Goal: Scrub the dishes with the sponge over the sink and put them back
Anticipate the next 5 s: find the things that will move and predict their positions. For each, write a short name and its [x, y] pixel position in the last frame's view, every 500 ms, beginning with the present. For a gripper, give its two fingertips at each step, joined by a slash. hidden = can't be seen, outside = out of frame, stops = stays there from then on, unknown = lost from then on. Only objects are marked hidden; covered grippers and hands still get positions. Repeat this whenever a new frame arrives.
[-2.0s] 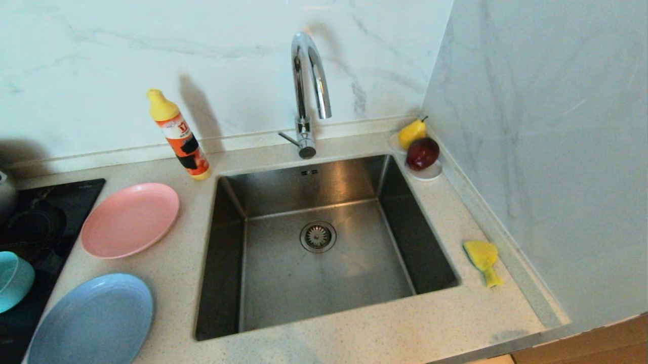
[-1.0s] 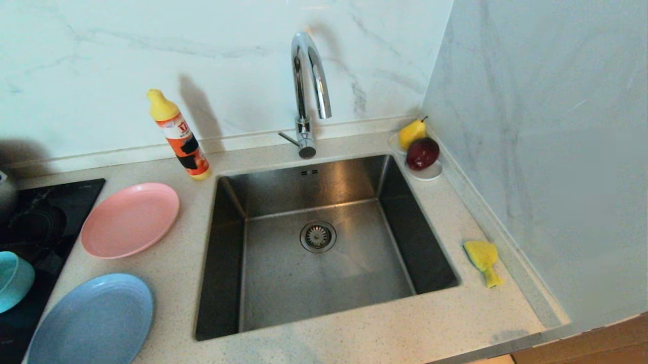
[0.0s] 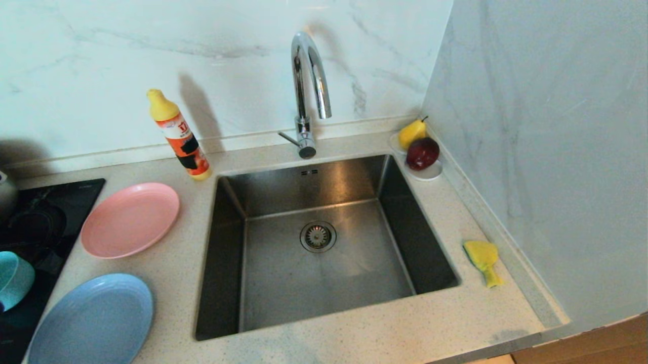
robot's left gripper: outside [91, 196]/[92, 196] [142, 197]/[142, 196] [147, 201]/[163, 199] [136, 198]/[175, 191] [137, 189]/[183, 180] [146, 179]/[191, 169] [151, 173]/[194, 163] [154, 161]/[196, 151] [163, 157]/[204, 149] [169, 153]/[209, 145]

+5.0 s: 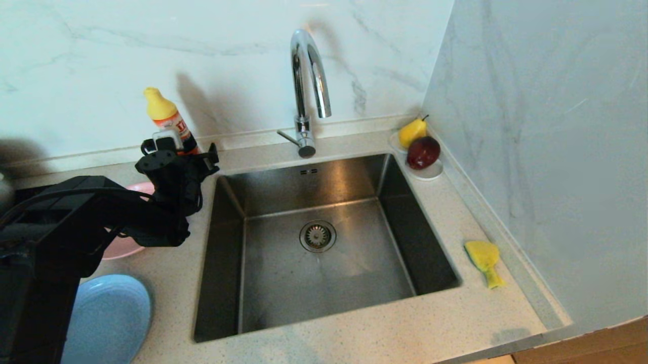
yellow and orange dish soap bottle: [179, 136] [179, 136] [180, 134] [165, 120] [123, 89] [63, 51] [43, 44] [15, 64] [32, 38] [106, 5] [182, 1]
robot's left gripper: [169, 153]/[209, 145] [170, 152]/[210, 144] [179, 147]/[199, 143] [168, 140]/[189, 135] [128, 111]/[153, 105] [72, 87]/[106, 80] [58, 67]/[101, 67] [40, 73]/[84, 91] [65, 36]/[108, 63] [131, 8]/[173, 38] outside/[246, 9]

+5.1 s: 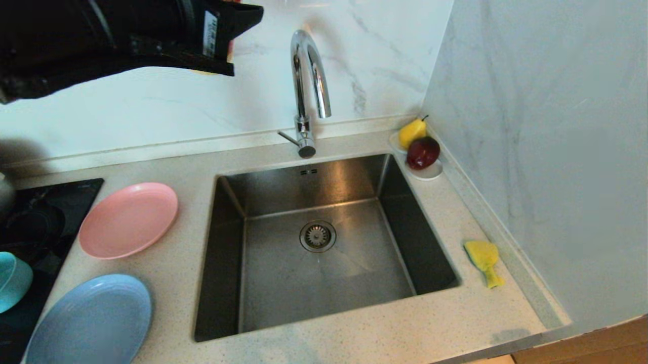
yellow and orange dish soap bottle: [192, 0] [248, 0] [329, 0] [376, 49] [423, 98] [461, 146] [461, 196] [458, 238] [449, 250] [451, 259] [452, 276]
robot's left gripper: outside/[255, 6] outside outside [365, 30]/[396, 59] [383, 101]/[407, 131] [397, 153]/[415, 183] [401, 187]/[413, 217] [406, 216]/[413, 245] [397, 221]/[402, 248] [408, 235]/[411, 261] [410, 247]/[411, 273]

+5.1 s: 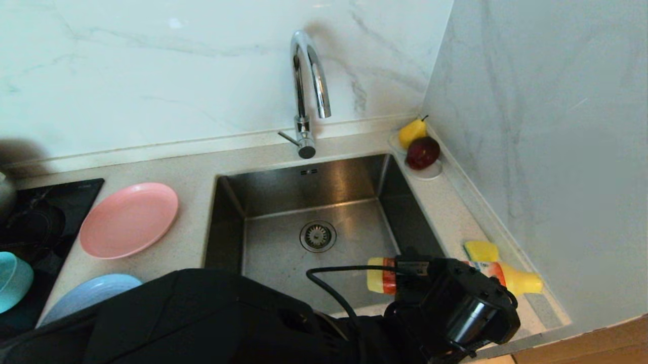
yellow and orange dish soap bottle: [453, 278] [448, 282] [442, 282] [440, 279] [437, 276] [435, 272] [434, 261] [431, 252] stops
robot's left gripper: [409, 248]/[410, 274] [406, 252]/[407, 277] [402, 254]/[402, 278] [400, 256]/[399, 280] [402, 253]/[400, 276] [395, 248]/[393, 270] [398, 234]/[398, 256] [392, 231]/[391, 252] [391, 229]/[392, 249] stops

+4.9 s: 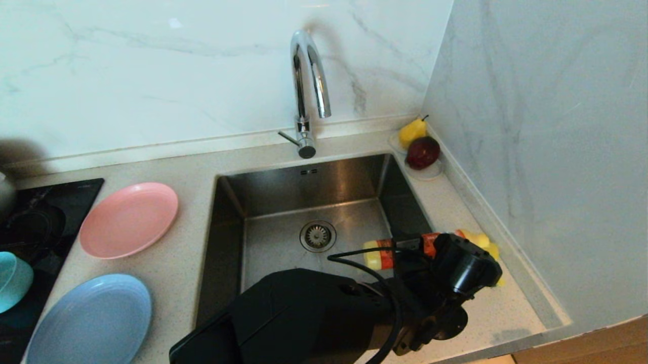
yellow and orange dish soap bottle: [427, 248] [429, 252] [430, 254] [430, 256] [430, 258] [431, 257] [436, 253] [440, 237] [444, 200] [464, 124] [433, 36]
robot's left gripper: [392, 229]/[394, 249] [394, 232]/[394, 253] [395, 235]/[396, 255] [394, 233]/[395, 253] [393, 240]/[393, 261] [394, 239]/[396, 259] [399, 238]/[405, 258] [398, 232]/[409, 250] [399, 201]/[417, 218] [413, 147]/[441, 164] [403, 68]/[441, 81]

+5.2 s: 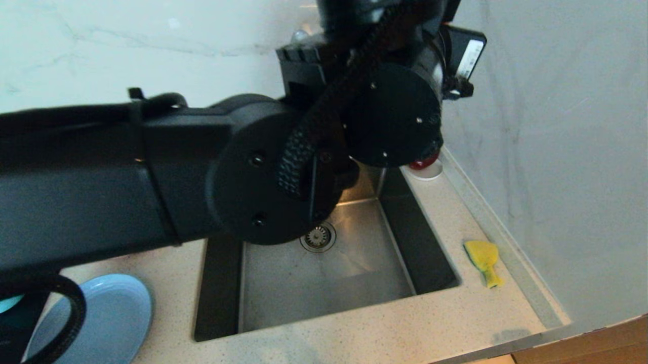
yellow and orange dish soap bottle: [415, 0] hidden hidden [22, 0] [48, 37] [93, 71] [130, 96] [164, 119] [174, 128] [177, 129] [181, 132]
robot's left gripper: [391, 30]/[434, 39] outside outside outside [48, 73]/[87, 65] [98, 111]/[128, 103] [134, 131]/[158, 122] [159, 143]/[181, 135] [167, 149]/[187, 142] [170, 148]/[190, 140] [172, 152]/[192, 144]

